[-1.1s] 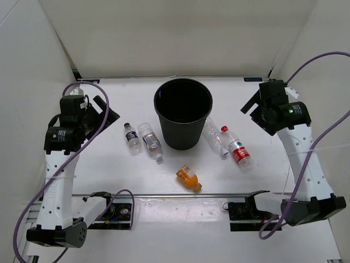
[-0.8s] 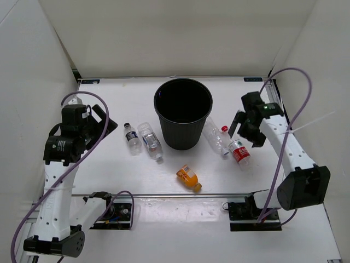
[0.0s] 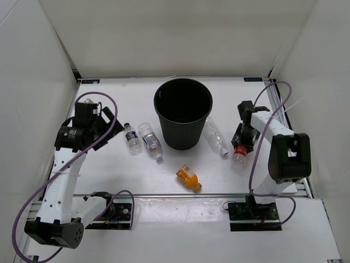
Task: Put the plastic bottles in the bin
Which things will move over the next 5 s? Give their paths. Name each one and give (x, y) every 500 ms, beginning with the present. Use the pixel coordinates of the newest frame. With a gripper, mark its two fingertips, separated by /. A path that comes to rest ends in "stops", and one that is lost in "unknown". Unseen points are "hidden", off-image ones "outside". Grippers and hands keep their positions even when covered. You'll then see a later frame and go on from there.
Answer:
red-label bottle with red cap: (241, 148) (229, 81) (208, 84) (194, 113) (190, 118) (182, 121) (178, 120) (185, 118) (190, 117) stops
clear unlabelled bottle: (215, 136) (215, 136) (215, 136) (215, 136) (214, 136) (221, 120) (210, 90) hidden hidden hidden hidden
small dark-label bottle with black cap: (132, 138) (132, 138) (132, 138) (132, 138) (132, 138) (132, 138) (132, 138) (132, 138) (124, 120) (156, 100) (184, 101)
robot's left gripper: (107, 141)/(123, 128) (108, 145)/(124, 134) (105, 146)/(121, 135) (103, 153)/(120, 142) (105, 156)/(123, 146) (106, 157)/(123, 146) (115, 150)/(129, 138) (118, 144)/(132, 133) (122, 141)/(132, 135) (139, 65)/(152, 58) (155, 89)/(174, 85)
robot's right gripper: (237, 149)/(247, 153) (230, 75)/(241, 82) (181, 85)/(201, 90) (224, 116)/(242, 123) (209, 128)/(221, 132) (225, 128)/(232, 132) (200, 64)/(209, 67) (179, 88)/(198, 87) (198, 96)/(217, 95) (210, 111)/(229, 115) (221, 110)/(238, 117)

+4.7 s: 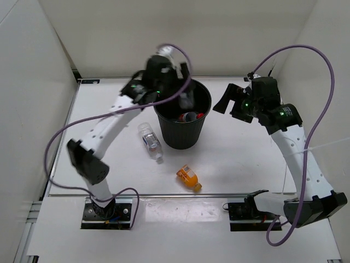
small dark-label bottle with black cap: (185, 95) (183, 105) (181, 111) (181, 111) (181, 111) (182, 112) (178, 112) (177, 112) (177, 112) (177, 112) hidden
clear blue-label bottle with white cap: (150, 141) (150, 141) (151, 142) (148, 117) (165, 80) (175, 101) (182, 110) stops
orange bottle: (189, 178) (189, 178) (189, 178) (189, 178) (189, 178) (189, 178) (189, 178) (190, 178) (196, 125) (183, 102) (171, 101)
robot's left gripper: (175, 87)/(193, 84) (114, 102)/(130, 89) (137, 134)/(150, 124) (140, 133)/(149, 127) (152, 55)/(165, 49) (142, 76)/(161, 70) (111, 115)/(129, 106) (107, 122)/(125, 112) (104, 131)/(122, 120) (105, 131)/(123, 120) (102, 139)/(119, 128)
robot's right gripper: (214, 108)/(232, 114) (222, 114)/(239, 121) (220, 119)/(236, 126) (222, 123)/(238, 129) (219, 131)/(235, 139) (207, 150)/(223, 150) (187, 175)/(201, 164) (187, 181)/(195, 173) (186, 150)/(198, 141) (170, 96)/(188, 88) (223, 83)/(246, 86)

